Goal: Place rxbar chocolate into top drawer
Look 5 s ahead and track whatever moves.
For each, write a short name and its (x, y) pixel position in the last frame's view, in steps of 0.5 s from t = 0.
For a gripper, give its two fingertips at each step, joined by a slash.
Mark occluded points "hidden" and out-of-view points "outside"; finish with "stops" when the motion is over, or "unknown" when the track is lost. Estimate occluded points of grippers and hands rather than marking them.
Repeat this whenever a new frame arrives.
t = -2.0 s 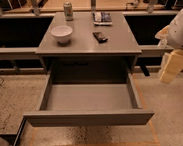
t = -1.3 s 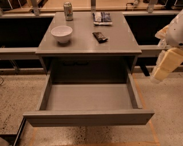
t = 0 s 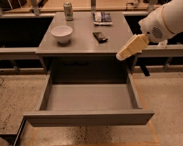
robot gripper: (120, 57)/(122, 52) (111, 55)/(114, 50) (102, 50)/(105, 44) (96, 45)/(99, 39) (94, 45)/(98, 39) (91, 45)/(95, 39) (87, 45)/(92, 39) (87, 43)/(92, 38) (87, 42)/(91, 37) (88, 41)/(93, 36) (90, 40)/(95, 35)

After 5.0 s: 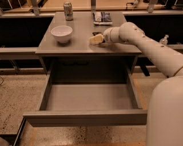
black rxbar chocolate bar: (100, 37) (98, 38) (96, 37) (96, 34) (100, 37) (105, 44) (106, 49) (105, 50) (105, 59) (106, 71) (108, 85)
robot gripper: (90, 40)/(95, 35) (93, 38)/(96, 35) (93, 36)/(95, 34) (92, 33)/(95, 31) (96, 37)/(98, 34) (101, 44)/(103, 41) (102, 50)/(104, 46) (101, 52)/(103, 49) (101, 60)/(102, 57) (102, 71)/(103, 68) (104, 83)/(106, 81)

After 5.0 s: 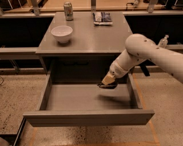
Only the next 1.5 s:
black rxbar chocolate bar: (108, 85) (109, 94) stops
robot gripper: (104, 83)/(106, 81) (106, 91)/(108, 88) stops

